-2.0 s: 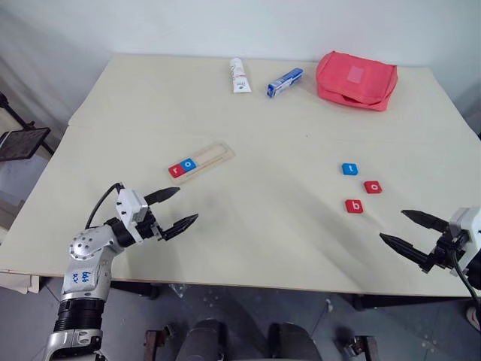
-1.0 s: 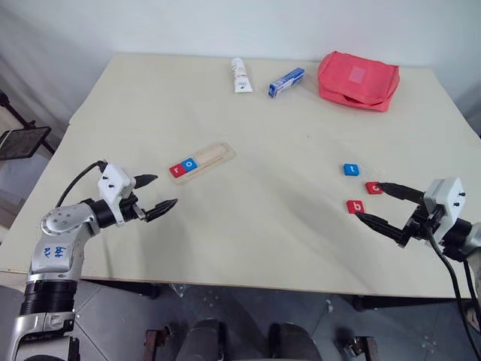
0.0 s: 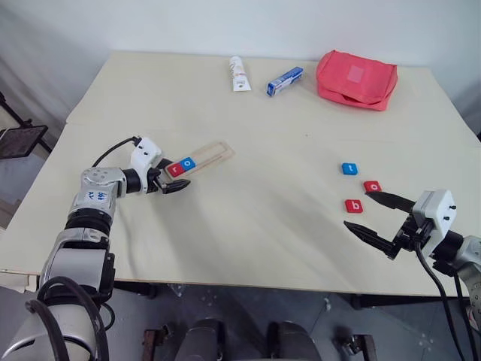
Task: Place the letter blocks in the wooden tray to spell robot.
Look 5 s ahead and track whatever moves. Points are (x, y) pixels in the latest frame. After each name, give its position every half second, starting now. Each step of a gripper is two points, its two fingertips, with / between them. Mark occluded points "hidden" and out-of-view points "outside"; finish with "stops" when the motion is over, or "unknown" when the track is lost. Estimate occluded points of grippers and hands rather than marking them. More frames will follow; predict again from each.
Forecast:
wooden tray: (200, 162) (202, 162) (210, 165) (223, 171) (268, 190) (301, 218) (302, 225) stops
red letter r block: (176, 170) (179, 171) (187, 174) (200, 178) (240, 191) (269, 212) (270, 219) stops
blue letter o block: (187, 164) (189, 164) (199, 167) (215, 171) (258, 188) (291, 213) (292, 220) (289, 224) stops
left gripper: (173, 162)/(191, 181) (176, 164)/(192, 183) (183, 167)/(197, 185) (196, 171)/(208, 191) (238, 181)/(244, 207) (270, 201)/(271, 229) (271, 208)/(271, 236) (261, 199)/(262, 232) (237, 193)/(240, 228) (228, 201)/(231, 238) (232, 201)/(234, 239)
right gripper: (365, 193)/(343, 221) (365, 188)/(343, 216) (366, 186)/(343, 214) (366, 183)/(343, 212) (373, 200)/(352, 228) (392, 208)/(369, 238) (392, 207)/(368, 235) (393, 201)/(368, 229) (394, 209)/(363, 225) (394, 218)/(363, 227) (393, 220)/(363, 228)

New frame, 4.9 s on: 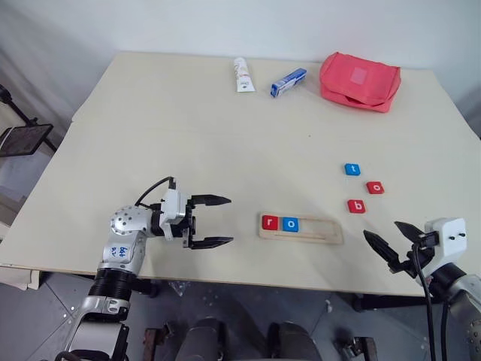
red letter b block: (356, 206) (355, 206) (356, 206) (353, 205) (350, 204) (358, 211) (356, 230) (356, 230) (357, 230) (356, 230) (354, 227)
left gripper: (232, 201)/(234, 238) (233, 201)/(236, 239) (235, 199)/(240, 238) (235, 198)/(240, 237) (236, 196)/(242, 234) (232, 202)/(235, 240) (222, 208)/(222, 245) (227, 210)/(226, 249) (232, 212)/(233, 253) stops
right gripper: (394, 222)/(364, 230) (389, 212)/(358, 220) (374, 202)/(346, 205) (369, 201)/(341, 204) (359, 202)/(340, 205) (367, 211)/(349, 212) (365, 232)/(346, 232) (372, 229)/(338, 234) (372, 222)/(351, 247) (362, 222)/(352, 242) (353, 220)/(352, 236)

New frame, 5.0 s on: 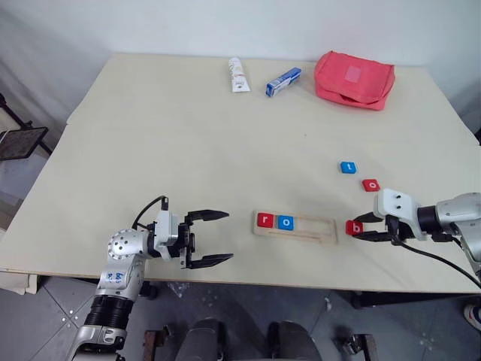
red letter b block: (354, 227) (316, 213) (304, 222) (304, 223) (304, 225) (303, 225) (297, 224) stops
left gripper: (229, 215)/(234, 255) (230, 208)/(234, 247) (231, 212)/(234, 252) (231, 211)/(234, 251) (231, 210)/(234, 249) (229, 211)/(232, 251) (228, 212)/(231, 252) (224, 209)/(226, 247) (221, 207)/(224, 244) stops
right gripper: (353, 220)/(352, 236) (316, 205)/(313, 222) (304, 214)/(302, 230) (309, 218)/(308, 229) (315, 223)/(315, 228) (312, 224)/(312, 227) (304, 223)/(304, 226) (343, 207)/(341, 211) (382, 206)/(367, 216) (405, 200)/(380, 214) (408, 196)/(379, 208)

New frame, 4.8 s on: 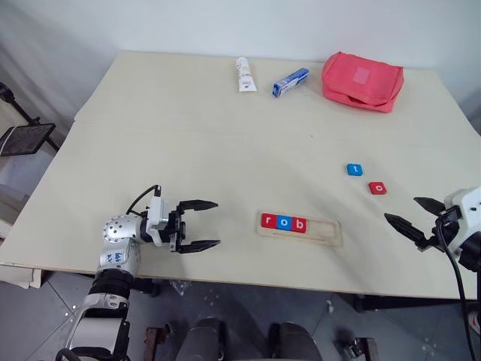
red letter o block: (377, 188) (375, 187) (373, 186) (376, 189) (382, 204) (379, 226) (369, 234) (370, 235) (370, 235) (368, 234) (353, 227)
left gripper: (219, 205)/(221, 241) (219, 205)/(221, 242) (219, 206)/(222, 243) (221, 207)/(222, 244) (221, 206)/(222, 243) (222, 203)/(224, 240) (222, 205)/(223, 242) (222, 209)/(222, 247) (221, 214)/(221, 253) (221, 214)/(220, 253) (221, 210)/(219, 249)
right gripper: (413, 199)/(384, 214) (400, 191)/(372, 201) (387, 184)/(359, 188) (385, 186)/(361, 187) (390, 202)/(370, 201) (388, 223)/(365, 221) (378, 228)/(355, 230) (376, 224)/(361, 239) (373, 220)/(368, 248) (368, 221)/(367, 246) (353, 220)/(352, 236)

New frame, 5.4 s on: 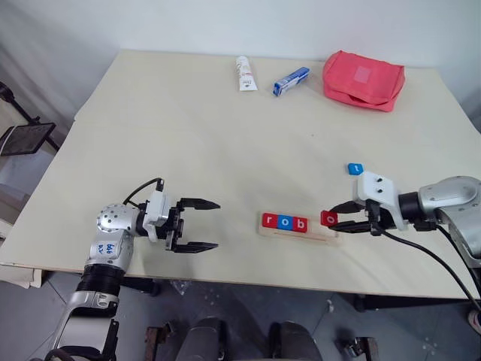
red letter o block: (329, 218) (319, 223) (316, 223) (315, 223) (314, 223) (313, 226) (315, 227) (316, 227) (317, 228) (313, 226) (313, 226)
left gripper: (221, 207)/(219, 245) (221, 205)/(219, 243) (222, 205)/(219, 244) (222, 206)/(220, 244) (223, 206)/(221, 245) (224, 207)/(222, 245) (226, 208)/(225, 246) (227, 207)/(227, 246) (228, 205)/(228, 244) (228, 208)/(228, 246) (227, 210)/(228, 249)
right gripper: (329, 211)/(328, 227) (319, 215)/(318, 232) (315, 214)/(315, 226) (313, 211)/(313, 218) (311, 208)/(311, 211) (312, 214)/(312, 217) (344, 200)/(341, 205) (374, 187)/(361, 197) (394, 182)/(366, 198) (377, 166)/(349, 174) (361, 165)/(340, 169)

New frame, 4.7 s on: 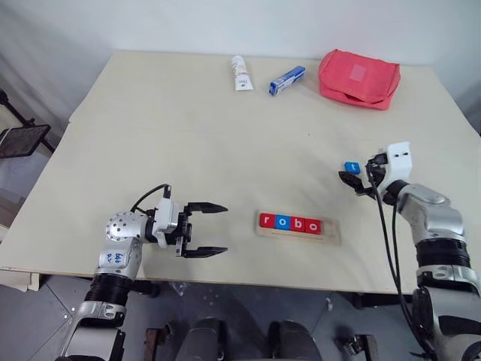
blue letter t block: (352, 168) (349, 167) (371, 185) (365, 227) (363, 232) (365, 233) (368, 235) (359, 232) (350, 229) (340, 229) (335, 230)
left gripper: (228, 210)/(228, 249) (227, 210)/(228, 250) (228, 211)/(229, 251) (232, 205)/(232, 244) (232, 206)/(232, 244) (233, 206)/(234, 244) (230, 210)/(232, 249) (231, 208)/(234, 247) stops
right gripper: (365, 165)/(338, 171) (358, 165)/(340, 168) (380, 183)/(361, 186) (376, 222)/(356, 222) (378, 226)/(346, 235) (371, 226)/(357, 256) (361, 220)/(364, 254) (355, 220)/(357, 248) (349, 220)/(351, 241) (340, 221)/(341, 238) (335, 215)/(337, 242)

